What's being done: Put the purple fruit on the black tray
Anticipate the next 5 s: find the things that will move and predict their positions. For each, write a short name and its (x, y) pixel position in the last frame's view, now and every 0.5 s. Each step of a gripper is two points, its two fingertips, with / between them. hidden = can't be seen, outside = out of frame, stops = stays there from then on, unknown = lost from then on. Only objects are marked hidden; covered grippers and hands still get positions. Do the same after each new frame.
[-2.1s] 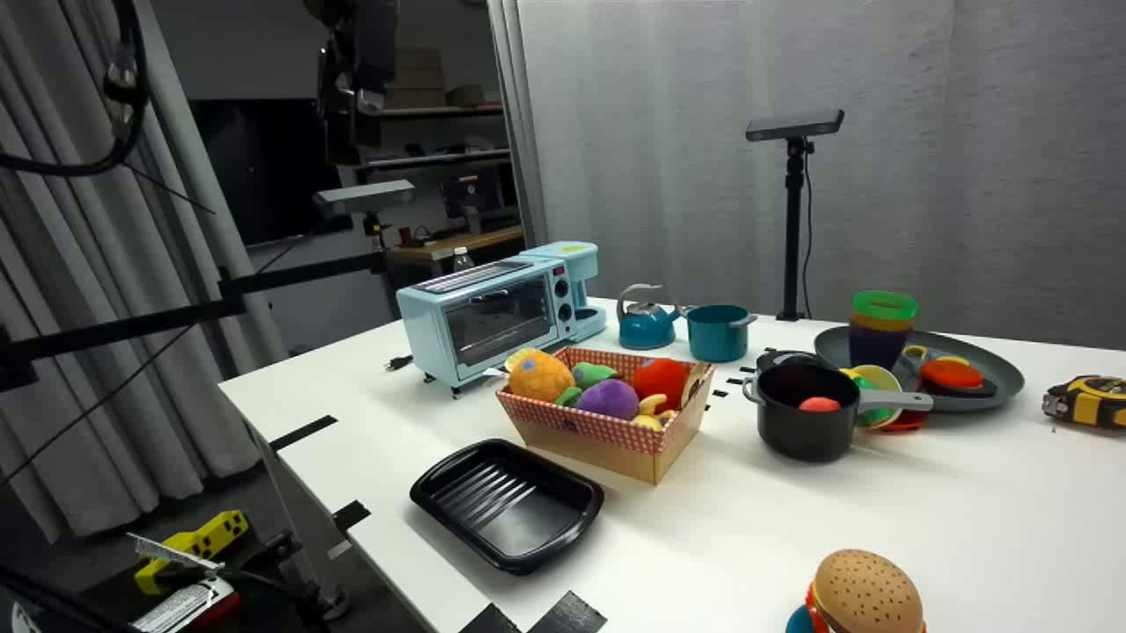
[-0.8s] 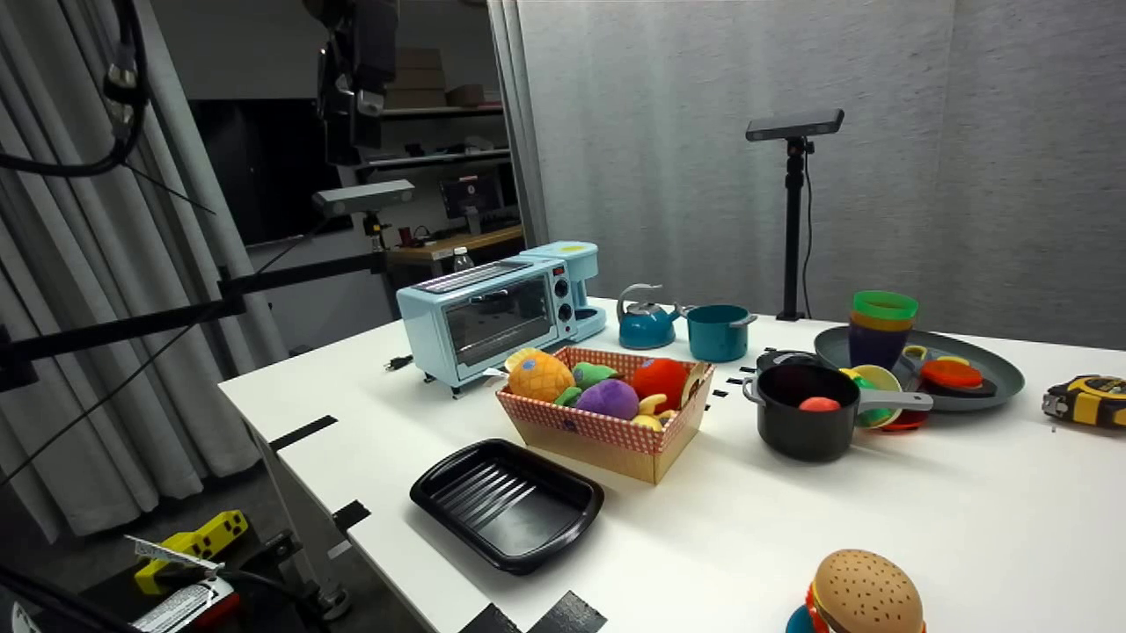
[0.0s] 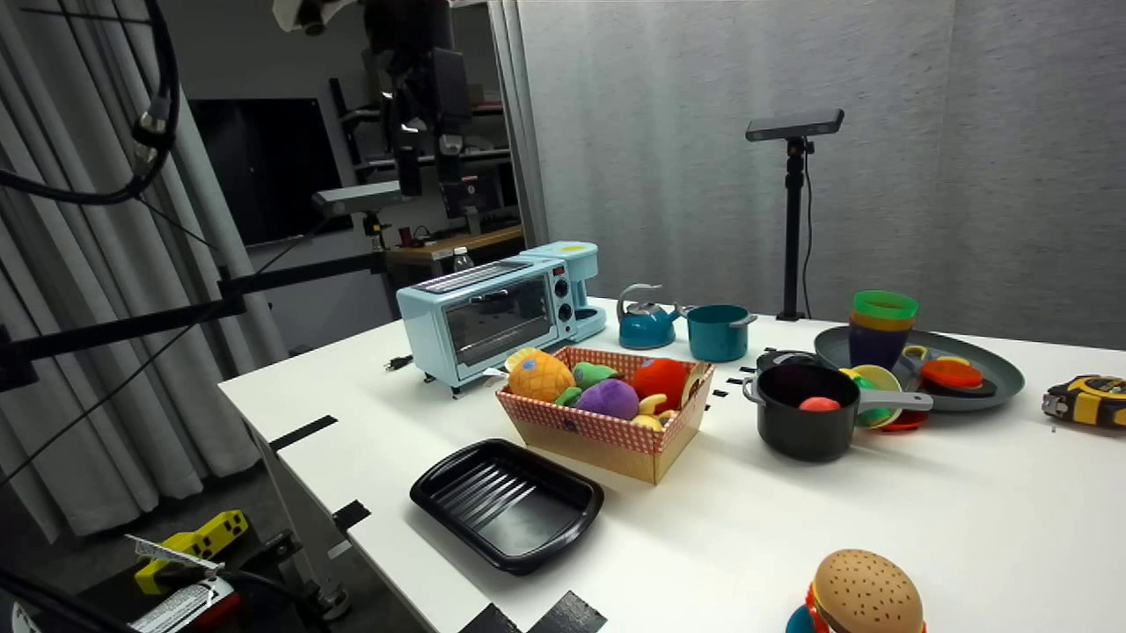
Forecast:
black robot gripper: (410, 195)/(454, 216) (455, 222)/(498, 215) (469, 242)/(512, 234) (488, 265)/(530, 259) (515, 279)/(559, 283) (530, 288)/(574, 295) (541, 310)/(583, 320) (555, 337)/(598, 349) (569, 361)/(613, 373) (583, 384)/(629, 398) (590, 388)/(629, 400)

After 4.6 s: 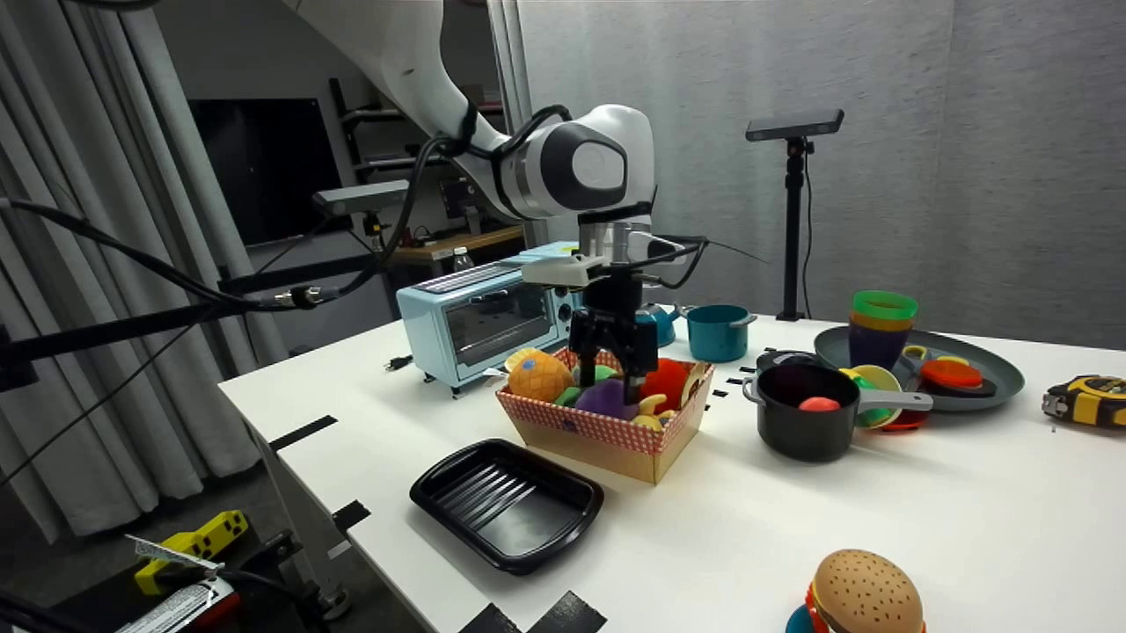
purple plush fruit: (607, 403) (609, 402) (607, 398) (583, 374) (559, 363) (539, 388) (519, 413) (506, 439) (511, 471) (516, 502) (519, 520)
black robot gripper: (586, 389)/(632, 403) (592, 388)/(628, 400) (593, 384)/(621, 394) (570, 359)/(595, 370) (547, 347)/(570, 358) (527, 371)/(550, 383) (508, 395)/(530, 407) (492, 407)/(516, 419) (486, 393)/(513, 406) (480, 379)/(510, 393) (474, 363)/(505, 377)

